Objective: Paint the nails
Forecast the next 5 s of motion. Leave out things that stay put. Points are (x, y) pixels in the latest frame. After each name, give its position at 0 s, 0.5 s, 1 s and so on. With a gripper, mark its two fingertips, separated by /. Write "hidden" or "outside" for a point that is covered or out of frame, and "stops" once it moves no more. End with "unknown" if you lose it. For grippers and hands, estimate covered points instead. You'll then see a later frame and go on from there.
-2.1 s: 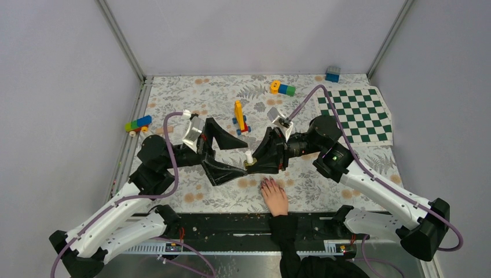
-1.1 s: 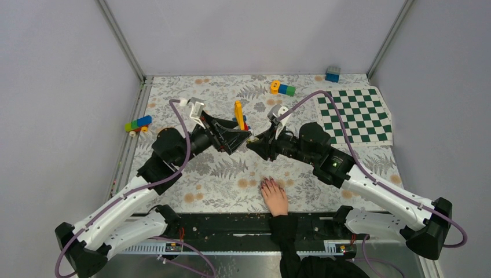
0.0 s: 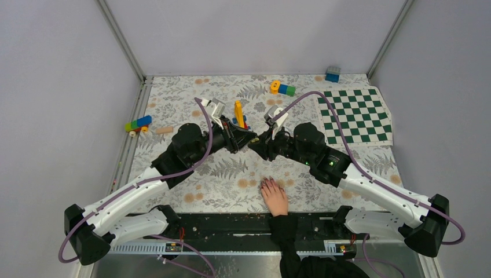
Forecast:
yellow nail polish bottle with white cap: (254, 139) (254, 144) (251, 160) (249, 165) (247, 160) (246, 152) (248, 143) (250, 137) (252, 136) (251, 137) (253, 146)
robot's left gripper: (254, 132)/(256, 133) (255, 138)/(257, 140) (255, 157)/(254, 161) (254, 162)/(252, 166) (256, 155)/(250, 178) (235, 128)/(244, 156) (232, 121)/(247, 139) (238, 123)/(253, 131) (249, 125)/(255, 127) (252, 126)/(254, 127) (256, 129)/(258, 130)
robot's right gripper: (248, 145)/(252, 140) (248, 151)/(251, 145) (248, 171)/(246, 164) (248, 175)/(244, 170) (245, 171)/(242, 165) (245, 163)/(243, 157) (243, 148)/(245, 143) (244, 143)/(247, 138) (245, 142)/(249, 138) (245, 143)/(248, 138) (246, 146)/(248, 141)

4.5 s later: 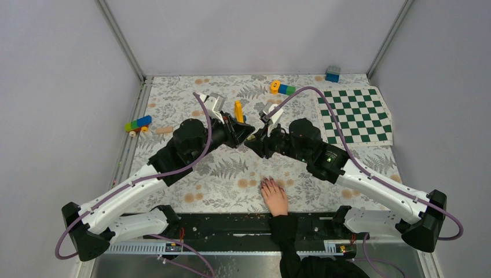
yellow nail polish bottle with white cap: (251, 136) (253, 146) (254, 155) (255, 157) (254, 152) (255, 149) (256, 139) (257, 138) (259, 137) (258, 137) (258, 142)
robot's left gripper: (251, 126)/(254, 127) (255, 128)/(257, 130) (264, 145)/(264, 148) (266, 154)/(265, 159) (263, 142)/(259, 173) (238, 121)/(248, 144) (249, 122)/(261, 134) (255, 125)/(263, 130) (258, 127)/(263, 130) (259, 128)/(262, 129) (263, 135)/(264, 137)
robot's right gripper: (245, 143)/(248, 138) (246, 146)/(248, 140) (250, 162)/(249, 155) (254, 170)/(249, 164) (251, 162)/(248, 156) (251, 158)/(249, 152) (252, 144)/(255, 139) (255, 142)/(258, 138) (254, 144)/(258, 139) (254, 143)/(257, 139) (253, 151)/(256, 146)

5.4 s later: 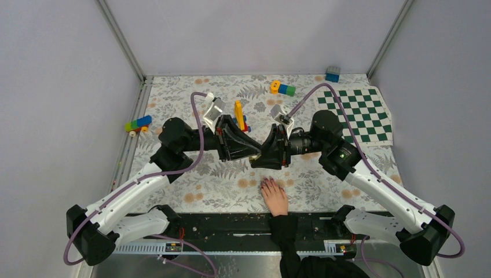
yellow nail polish bottle with white cap: (255, 155) (254, 151) (254, 150) (255, 149) (254, 150) (251, 152) (239, 152) (227, 151) (223, 154) (224, 158) (225, 160)
robot's left gripper: (262, 147)/(261, 151) (256, 145)/(256, 159) (256, 143)/(257, 153) (256, 144)/(257, 150) (257, 145)/(257, 148) (255, 142)/(256, 145) (233, 126)/(236, 128) (219, 141)/(222, 142) (221, 146)/(224, 147) (223, 152)/(226, 153) (223, 151)/(226, 152)
robot's right gripper: (251, 164)/(250, 158) (250, 162)/(249, 156) (250, 161)/(249, 155) (249, 161)/(249, 155) (249, 161)/(248, 155) (252, 158)/(254, 143) (258, 149)/(267, 135) (278, 138)/(293, 132) (287, 135)/(302, 132) (289, 135)/(305, 132) (290, 136)/(306, 133)

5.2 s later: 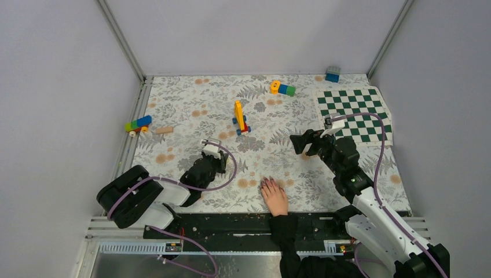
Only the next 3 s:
robot's left gripper: (224, 152)/(227, 153) (222, 152)/(229, 154) (214, 148)/(234, 152) (207, 138)/(228, 139) (177, 115)/(200, 109) (145, 121)/(173, 116) (145, 127)/(173, 122)
robot's right gripper: (291, 135)/(307, 132) (291, 136)/(308, 133) (291, 136)/(308, 133) (291, 137)/(309, 134) (303, 134)/(324, 133) (324, 127)/(349, 129) (331, 131)/(356, 134)

